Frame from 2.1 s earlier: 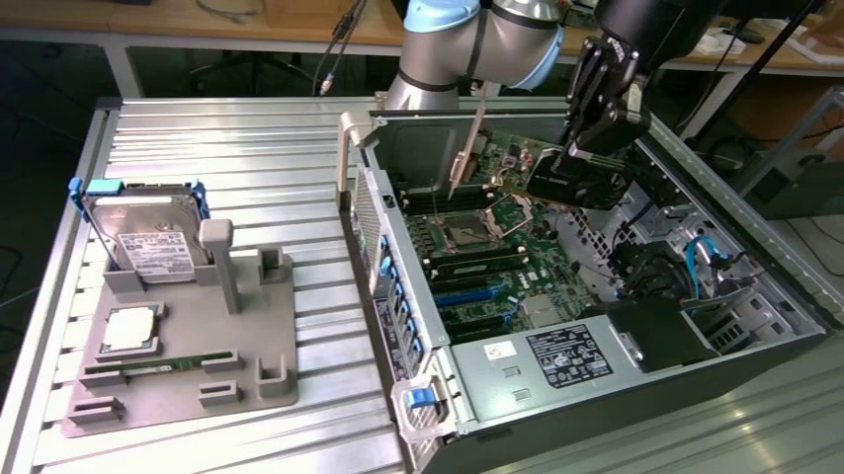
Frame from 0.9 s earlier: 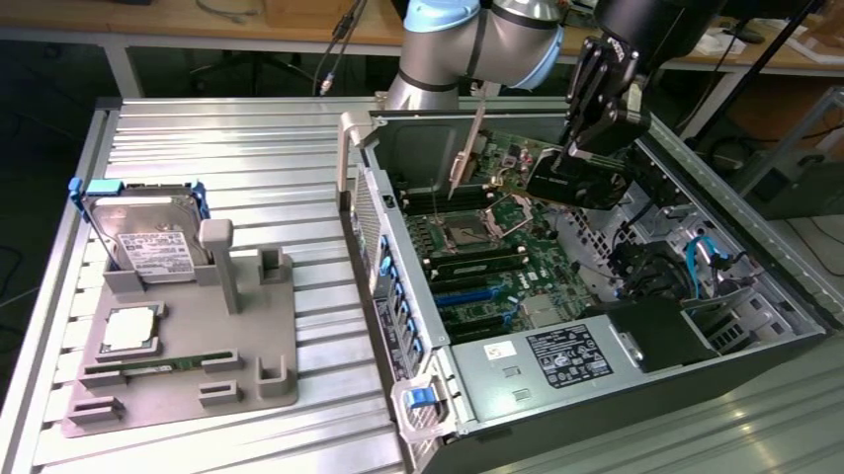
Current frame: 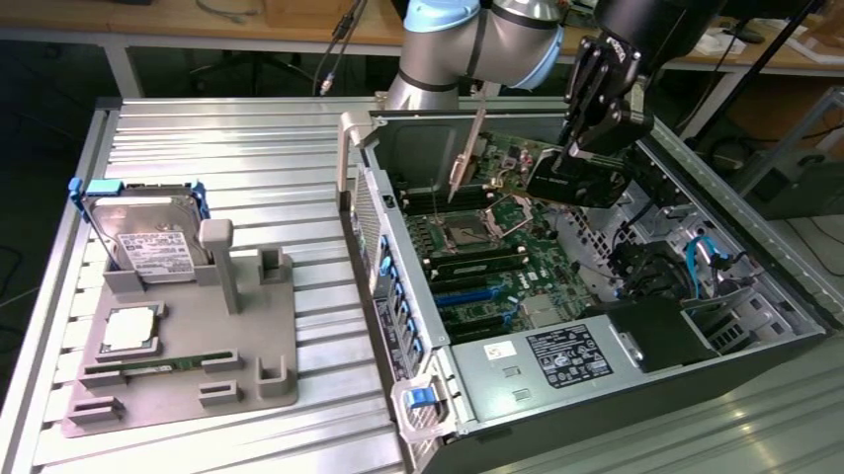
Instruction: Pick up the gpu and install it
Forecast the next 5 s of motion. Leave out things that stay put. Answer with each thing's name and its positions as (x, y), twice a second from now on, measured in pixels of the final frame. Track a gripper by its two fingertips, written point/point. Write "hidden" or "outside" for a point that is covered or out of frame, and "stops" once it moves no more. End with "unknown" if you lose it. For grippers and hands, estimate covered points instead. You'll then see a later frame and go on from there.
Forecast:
green graphics card with black fan: (543, 167) (543, 169) (543, 171) (542, 172) (543, 174) (543, 176) (543, 177) (539, 183) (534, 191) (529, 199) (525, 205)
gripper: (559, 157)/(562, 168) (558, 157)/(562, 168) (558, 157)/(563, 168) (557, 157)/(563, 169) (556, 157)/(564, 169) (556, 158)/(565, 170) (556, 159)/(565, 171) (553, 165)/(561, 177) (548, 172)/(555, 184) (543, 180)/(550, 192) (539, 186)/(546, 198)

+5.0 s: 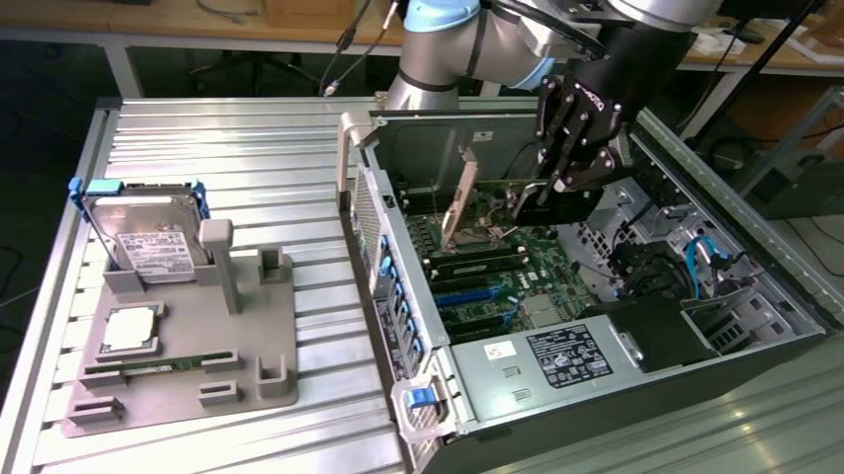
green graphics card with black fan: (525, 205) (521, 211) (516, 217) (512, 224) (508, 230) (505, 235) (502, 238) (498, 237) (495, 241) (493, 246) (493, 252)
gripper: (539, 186)/(546, 198) (535, 193)/(541, 205) (530, 201)/(537, 213) (528, 208)/(534, 220) (525, 214)/(531, 226) (521, 220)/(527, 232) (518, 224)/(524, 236) (515, 223)/(521, 235) (509, 228)/(515, 240) (508, 234)/(513, 245) (507, 236)/(513, 248)

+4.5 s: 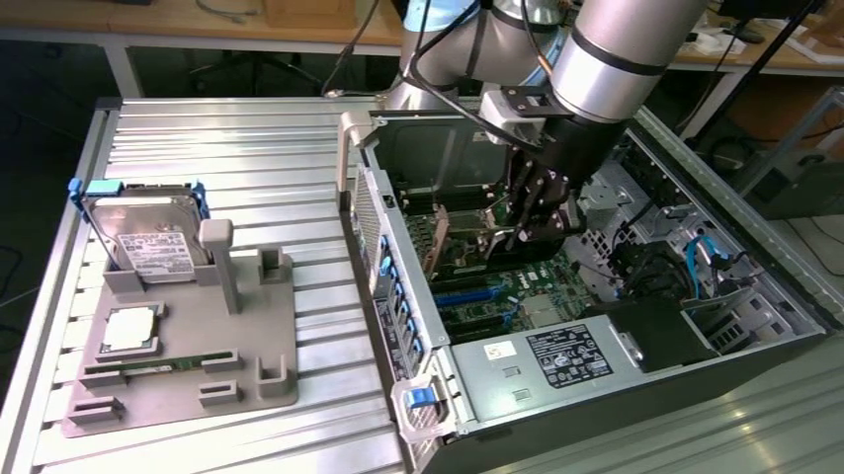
green graphics card with black fan: (493, 246) (493, 252) (493, 257) (486, 261) (480, 265) (478, 268) (477, 271) stops
gripper: (508, 234)/(513, 245) (507, 236)/(513, 248) (510, 243)/(516, 255) (502, 248)/(508, 260) (495, 251)/(501, 263) (493, 255)/(499, 266) (492, 258)/(497, 270) (489, 261)/(494, 272) stops

